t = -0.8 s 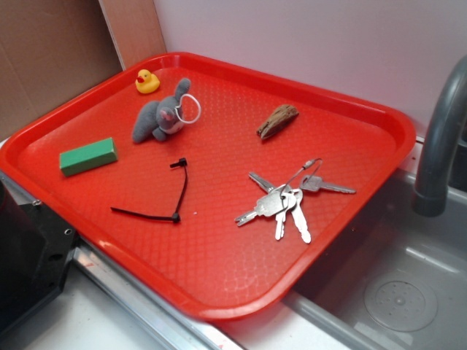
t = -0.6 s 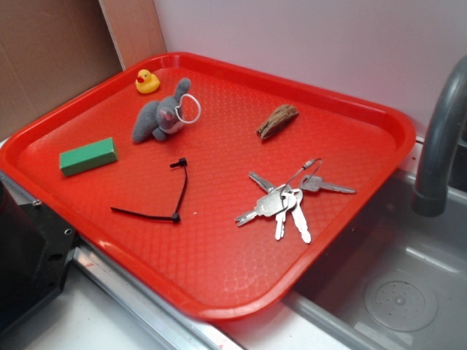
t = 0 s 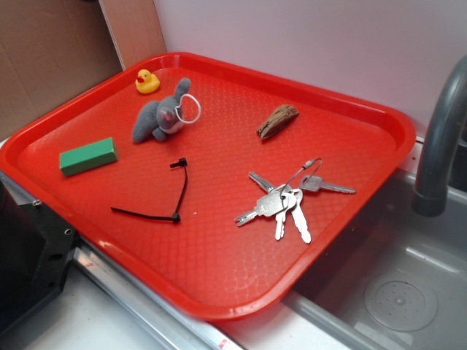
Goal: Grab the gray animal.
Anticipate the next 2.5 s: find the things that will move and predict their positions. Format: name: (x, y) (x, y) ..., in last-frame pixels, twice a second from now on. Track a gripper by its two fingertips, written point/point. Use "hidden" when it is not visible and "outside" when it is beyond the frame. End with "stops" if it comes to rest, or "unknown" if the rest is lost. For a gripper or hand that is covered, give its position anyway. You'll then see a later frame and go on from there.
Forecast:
gray plush rabbit: (163, 116) (163, 116) (163, 116) (161, 121) (146, 112) (90, 52)
robot's right gripper: outside/(96, 3) (137, 28)/(128, 55) (167, 75)/(151, 105) (177, 117)/(169, 146) (168, 123)/(165, 144) (101, 64)/(118, 82)

